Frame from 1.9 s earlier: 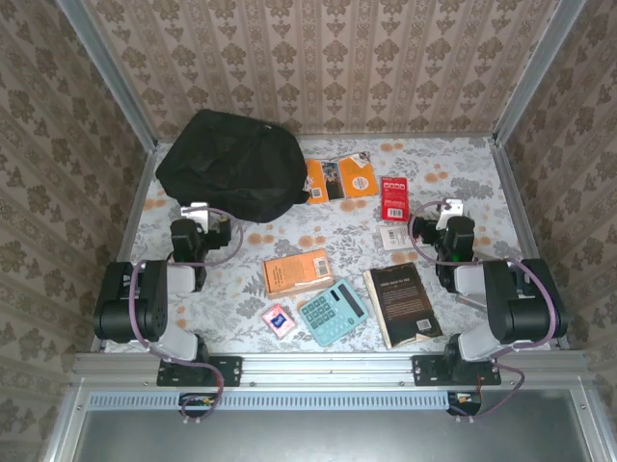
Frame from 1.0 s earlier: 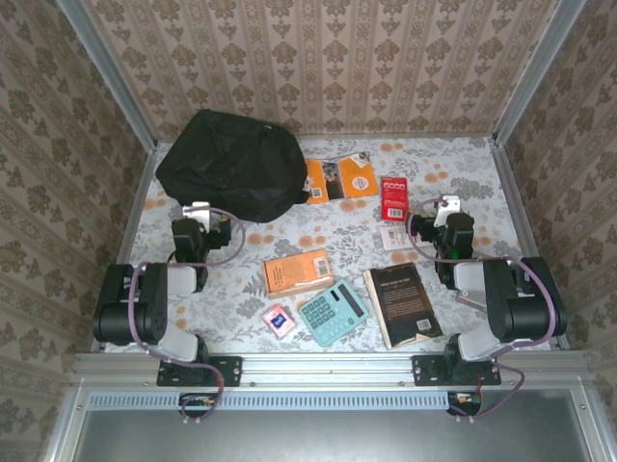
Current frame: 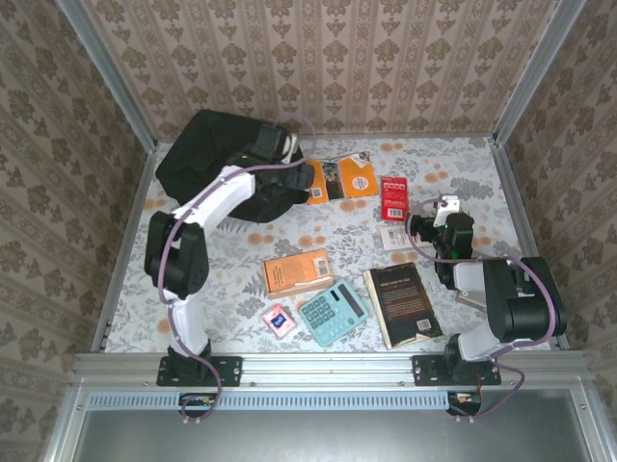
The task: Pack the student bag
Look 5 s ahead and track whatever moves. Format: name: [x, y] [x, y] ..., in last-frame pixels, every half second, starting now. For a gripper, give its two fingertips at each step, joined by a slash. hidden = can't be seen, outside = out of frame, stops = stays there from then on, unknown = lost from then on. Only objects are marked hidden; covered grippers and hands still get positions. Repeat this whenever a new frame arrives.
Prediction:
black backpack: [232, 167] [233, 167] [235, 170] [237, 186] [239, 201] [245, 212] [269, 207] [292, 201] [311, 198] stops
robot's left gripper: [275, 171]/[306, 176] [291, 183]/[313, 187] [296, 188]/[296, 188] [267, 198]/[267, 198] [263, 242]/[263, 242] [258, 255]/[258, 255] [263, 238]/[263, 238] [267, 208]/[267, 208] [236, 202]/[259, 216] [245, 215]/[268, 220] [283, 216]/[303, 214]
robot's right gripper: [413, 212]/[445, 211] [412, 212]/[445, 212] [412, 212]/[445, 212] [374, 178]/[411, 169] [328, 165]/[360, 166] [287, 193]/[307, 199] [300, 184]/[302, 184] [339, 188]/[340, 188] [313, 230]/[340, 241] [348, 209]/[367, 221] [344, 218]/[354, 227]

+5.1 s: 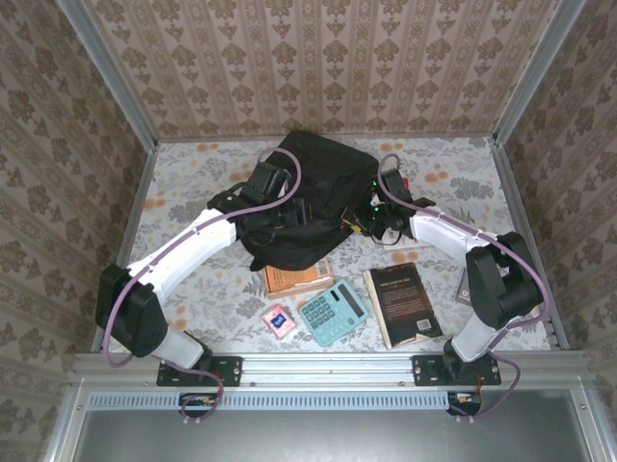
robot's left gripper: [285, 217]/[305, 214] [298, 218]/[315, 210] [308, 228]/[321, 216] [317, 223]/[325, 214] [320, 218]/[324, 213] [314, 217]/[318, 212] [317, 211]/[319, 208] [318, 216]/[320, 212] [318, 217]/[318, 217] [310, 223]/[310, 223] [296, 230]/[296, 230]
robot's right gripper: [345, 219]/[350, 224] [342, 221]/[343, 222] [339, 218]/[340, 219] [340, 217]/[340, 217] [339, 215]/[339, 216] [338, 216]/[338, 217] [338, 216]/[338, 217] [337, 216]/[338, 217] [338, 217]/[338, 218] [342, 222]/[343, 223] [346, 221]/[346, 221]

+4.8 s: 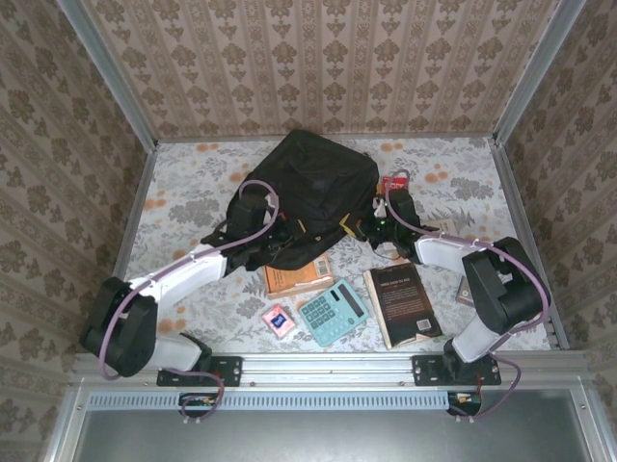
robot's left gripper: [303, 230]/[303, 230] [294, 230]/[294, 230] [308, 225]/[308, 225] [317, 226]/[317, 226] [311, 227]/[311, 227] [294, 231]/[294, 231] [275, 225]/[275, 225] [253, 222]/[253, 222] [246, 217]/[246, 217] [245, 224]/[245, 224] [266, 229]/[266, 229]
robot's right gripper: [344, 223]/[344, 223] [343, 216]/[352, 224] [330, 230]/[343, 244] [319, 225]/[328, 235] [326, 235]/[327, 236] [331, 234]/[332, 234] [335, 233]/[336, 233] [347, 234]/[348, 235] [344, 218]/[346, 218] [329, 206]/[331, 206] [342, 197]/[362, 204]

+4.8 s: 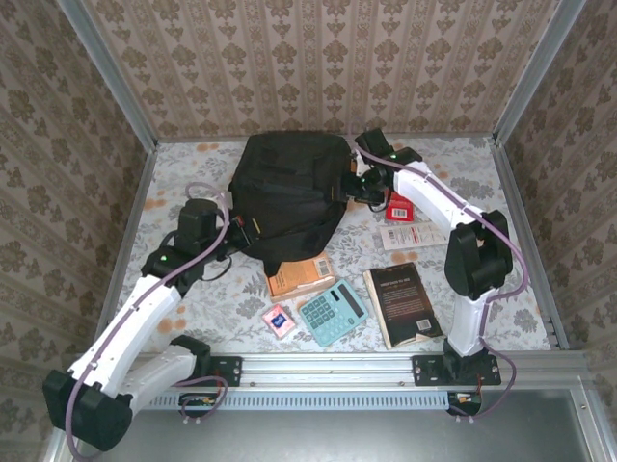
black backpack: [289, 195] [296, 196] [302, 197] stops
robot's left gripper: [256, 226]/[256, 226] [278, 223]/[278, 223] [291, 218]/[291, 218] [291, 225]/[291, 225] [278, 233]/[278, 233] [257, 231]/[257, 231] [249, 225]/[249, 225] [266, 214]/[266, 214] [271, 211]/[271, 211] [267, 211]/[267, 211] [258, 214]/[258, 214]
robot's right gripper: [337, 198]/[356, 201] [326, 211]/[348, 227] [321, 225]/[333, 240] [329, 235]/[335, 242] [336, 242]/[337, 243] [336, 242]/[337, 243] [342, 244]/[343, 245] [336, 230]/[355, 240] [296, 238]/[310, 224] [285, 247]/[289, 240] [290, 250]/[290, 249]

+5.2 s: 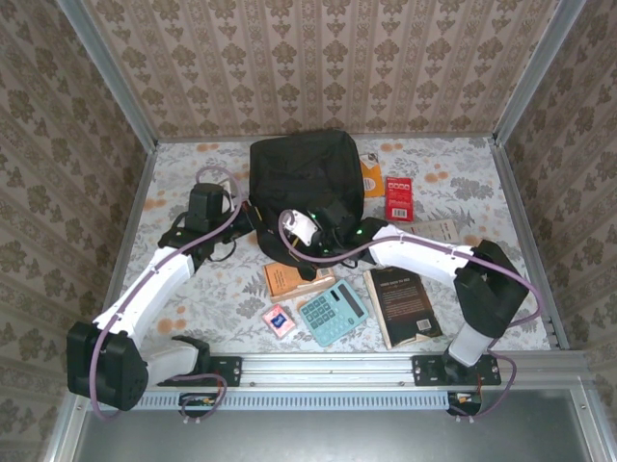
robot's left gripper: [256, 214]/[256, 214] [253, 207]/[253, 207] [254, 201]/[254, 201] [256, 197]/[256, 197] [256, 197]/[256, 197] [250, 200]/[250, 200] [248, 194]/[248, 194] [244, 183]/[244, 183] [245, 185]/[251, 183] [289, 195]/[310, 208] [302, 219]/[313, 243]
robot's right gripper: [292, 251]/[292, 250] [298, 248]/[298, 247] [300, 249]/[304, 242] [287, 257]/[293, 245] [284, 246]/[284, 245] [299, 250]/[300, 250] [308, 247]/[309, 247] [314, 252]/[314, 252] [316, 239]/[329, 225] [342, 222]/[358, 215] [366, 219]/[385, 218]

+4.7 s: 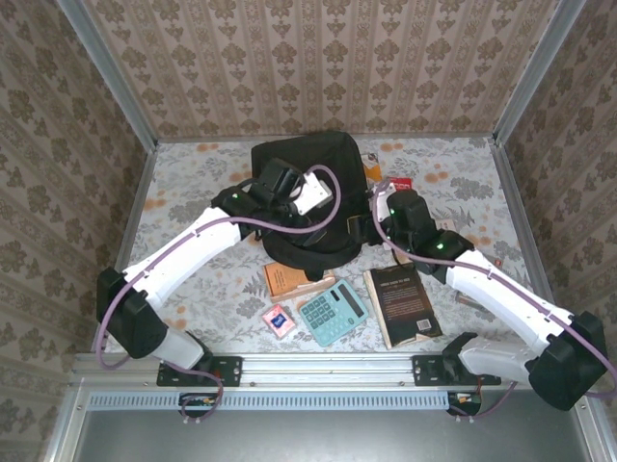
black backpack: [310, 200] [311, 200] [311, 200] [312, 201] [313, 202] [314, 203] [314, 203] [313, 203] [308, 200] [260, 187] [229, 189]
robot's left gripper: [303, 208]/[319, 229] [302, 224]/[311, 248] [306, 232]/[306, 232] [297, 203]/[297, 203] [297, 199]/[297, 199] [304, 207]/[304, 207] [310, 205]/[322, 224] [311, 219]/[313, 221] [288, 173]/[289, 173] [231, 139]/[232, 139] [213, 146]/[214, 146]
robot's right gripper: [352, 220]/[371, 213] [365, 221]/[384, 221] [362, 224]/[380, 224] [361, 224]/[379, 226] [338, 194]/[351, 211] [334, 197]/[341, 211] [338, 204]/[339, 207] [338, 203]/[339, 207] [364, 186]/[378, 201] [365, 227]/[382, 240] [285, 207]/[302, 215]

